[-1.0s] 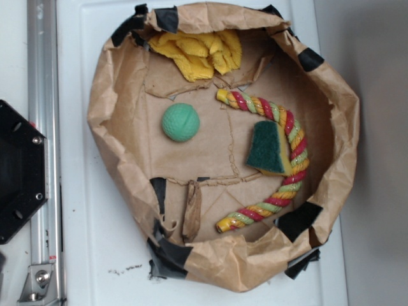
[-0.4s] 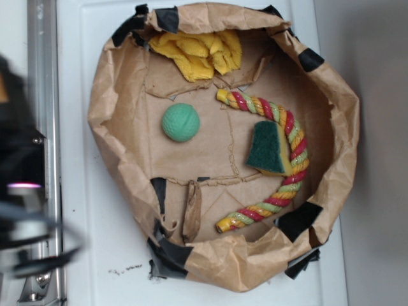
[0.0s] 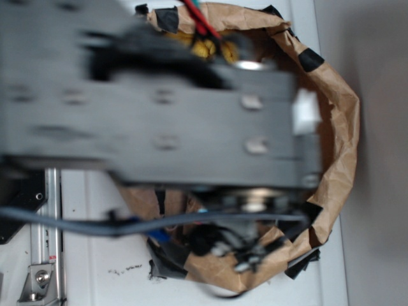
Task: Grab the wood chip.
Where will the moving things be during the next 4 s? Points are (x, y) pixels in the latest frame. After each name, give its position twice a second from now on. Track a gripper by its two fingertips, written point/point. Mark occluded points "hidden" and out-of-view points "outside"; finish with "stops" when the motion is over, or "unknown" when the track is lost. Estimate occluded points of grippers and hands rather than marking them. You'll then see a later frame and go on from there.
green and yellow sponge: hidden hidden (268, 148) (268, 148) (268, 148) (268, 148) (268, 148) (264, 146) (215, 133)
black robot gripper: (233, 96)/(233, 178) (211, 89)/(211, 169) (190, 82)/(190, 160) (153, 97)/(153, 171) (156, 100)/(156, 174) (179, 106)/(177, 179) (164, 140)/(159, 207) (177, 154)/(172, 212) (203, 159)/(199, 214)

